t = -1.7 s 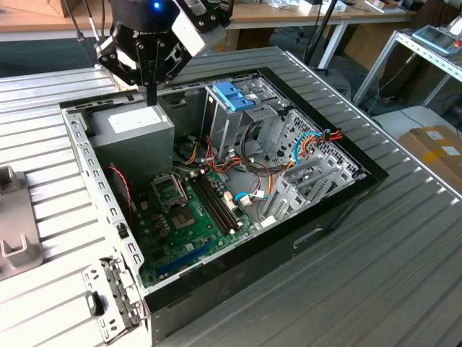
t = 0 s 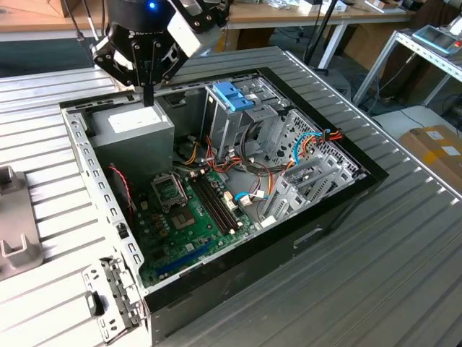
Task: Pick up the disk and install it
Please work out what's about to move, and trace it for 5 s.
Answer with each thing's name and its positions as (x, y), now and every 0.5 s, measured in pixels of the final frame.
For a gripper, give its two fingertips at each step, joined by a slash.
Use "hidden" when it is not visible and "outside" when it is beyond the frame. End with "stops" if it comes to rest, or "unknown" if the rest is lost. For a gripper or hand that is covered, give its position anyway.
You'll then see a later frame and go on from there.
gripper: (152, 106)/(151, 106) (150, 106)/(150, 106) (149, 107)/(149, 107) (148, 107)/(148, 107) (147, 107)/(147, 107) (146, 107)/(146, 107) (145, 108)/(145, 108) (144, 108)/(144, 108) stops

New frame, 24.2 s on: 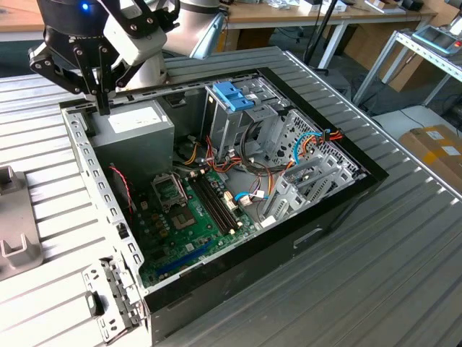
gripper: (109, 115)/(109, 115) (108, 116)/(108, 116) (107, 116)/(107, 116) (106, 116)/(106, 116) (105, 116)/(105, 116) (104, 116)/(104, 116) (103, 117)/(103, 117) (102, 117)/(102, 117) (100, 117)/(100, 117) (98, 118)/(98, 118) (96, 118)/(96, 118)

